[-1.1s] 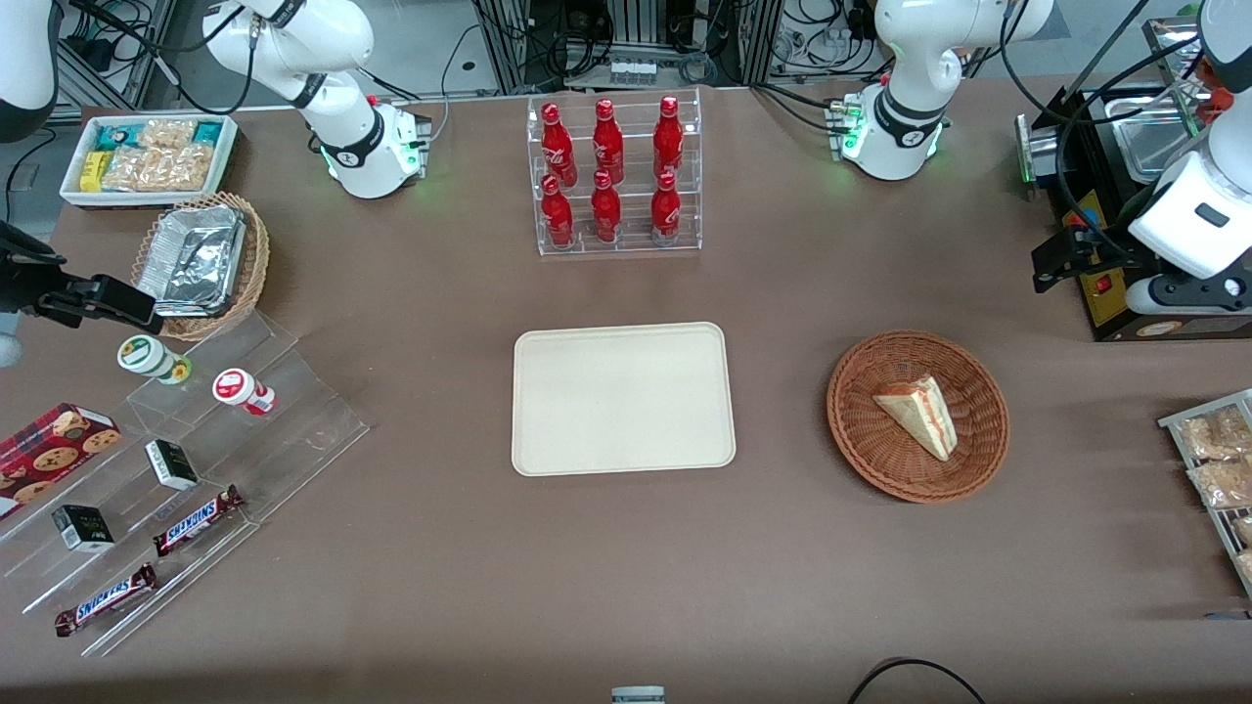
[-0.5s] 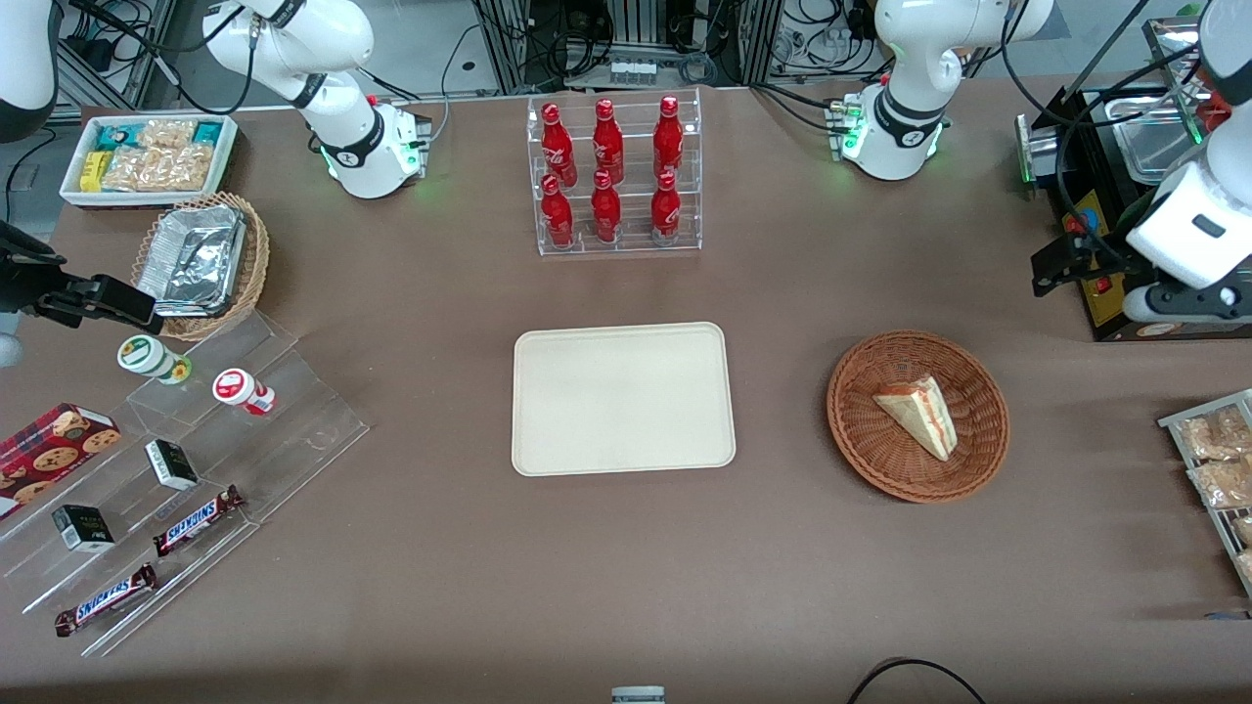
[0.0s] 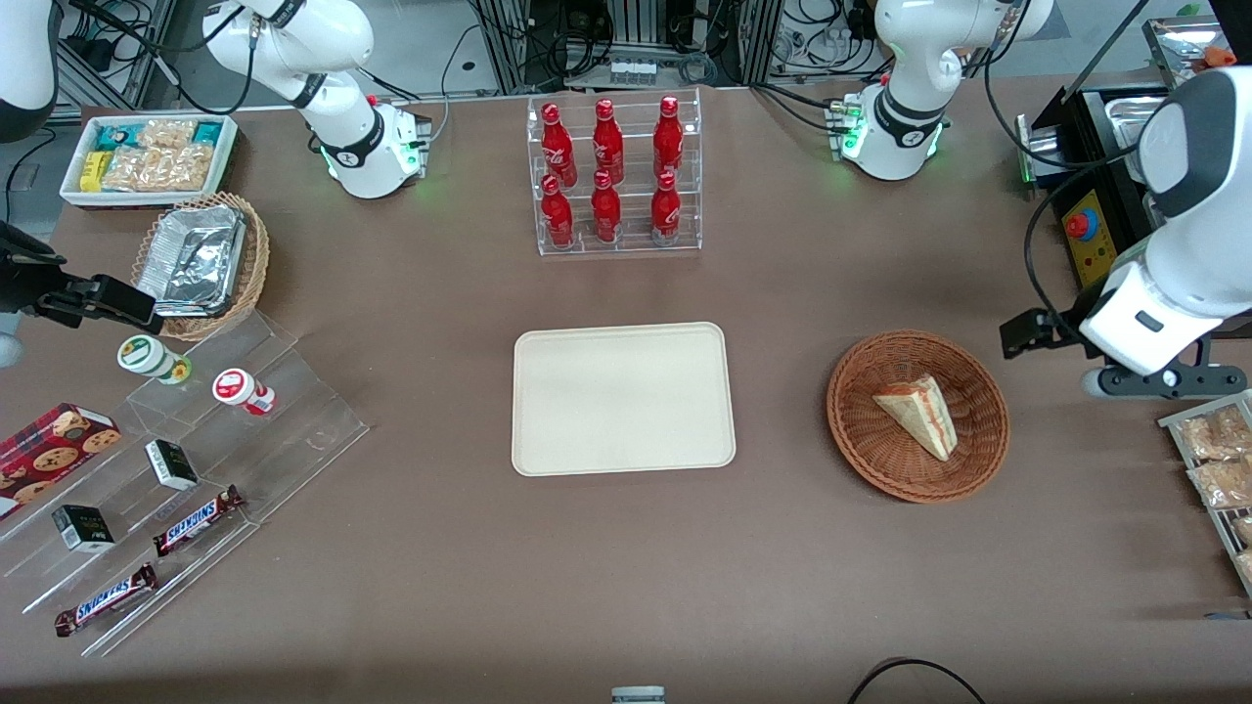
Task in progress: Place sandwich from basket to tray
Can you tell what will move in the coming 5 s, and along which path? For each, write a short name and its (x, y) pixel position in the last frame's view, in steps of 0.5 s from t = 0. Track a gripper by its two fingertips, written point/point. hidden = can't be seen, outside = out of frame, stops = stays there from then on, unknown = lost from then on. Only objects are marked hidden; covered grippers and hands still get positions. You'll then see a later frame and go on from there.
triangular sandwich: (921, 415) (921, 415) (921, 415) (921, 415) (921, 415) (921, 415) (924, 416) (900, 419) (837, 420) (746, 419) (673, 410)
gripper: (1009, 351)/(1084, 350) (973, 391)/(1037, 376) (948, 403)/(1000, 378) (921, 406)/(966, 378) (906, 404)/(949, 376) (900, 410)/(942, 383) (907, 409)/(929, 395) (934, 397)/(944, 391) (863, 397)/(874, 393) (732, 393)/(743, 392) (648, 382)/(659, 382)

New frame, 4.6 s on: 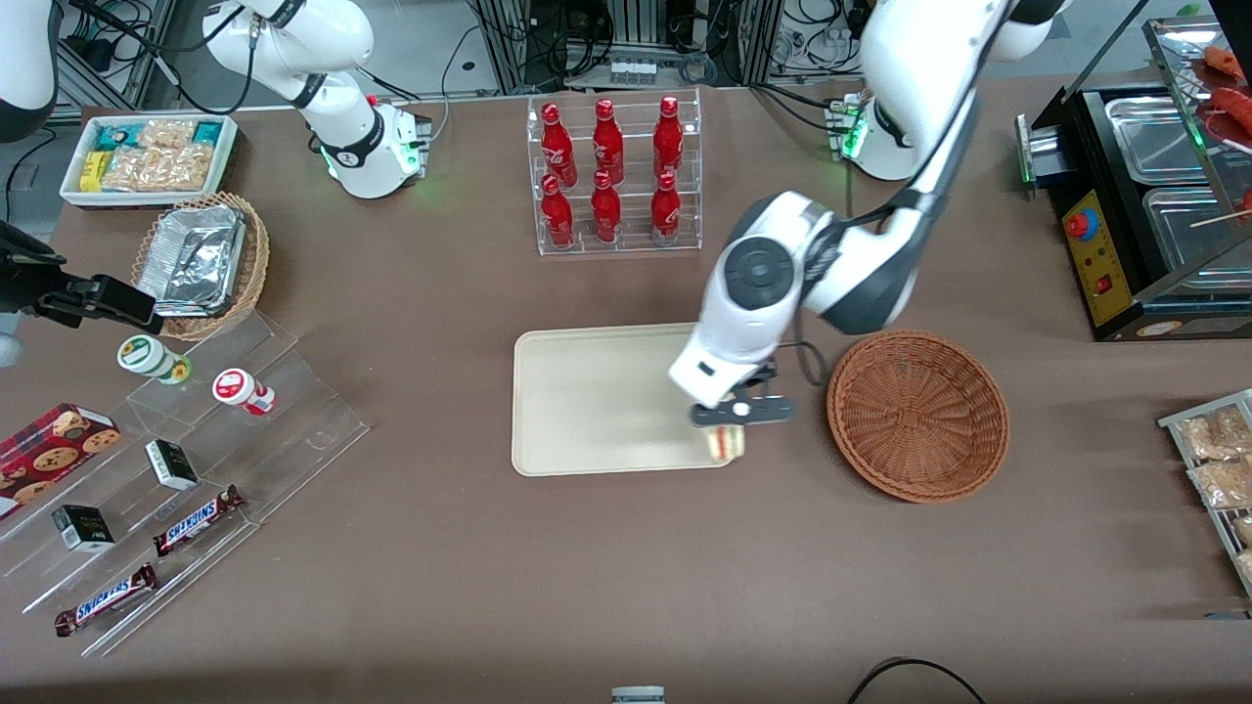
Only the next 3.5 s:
triangular sandwich: (724, 418) (661, 408) (630, 400) (625, 394) stops
gripper: (713, 392)/(725, 391) (639, 380)/(649, 381) (622, 374)/(631, 375) (616, 370)/(635, 372) (591, 376)/(645, 377) (652, 381)/(716, 372) (789, 383)/(859, 372) (932, 362)/(1009, 359)

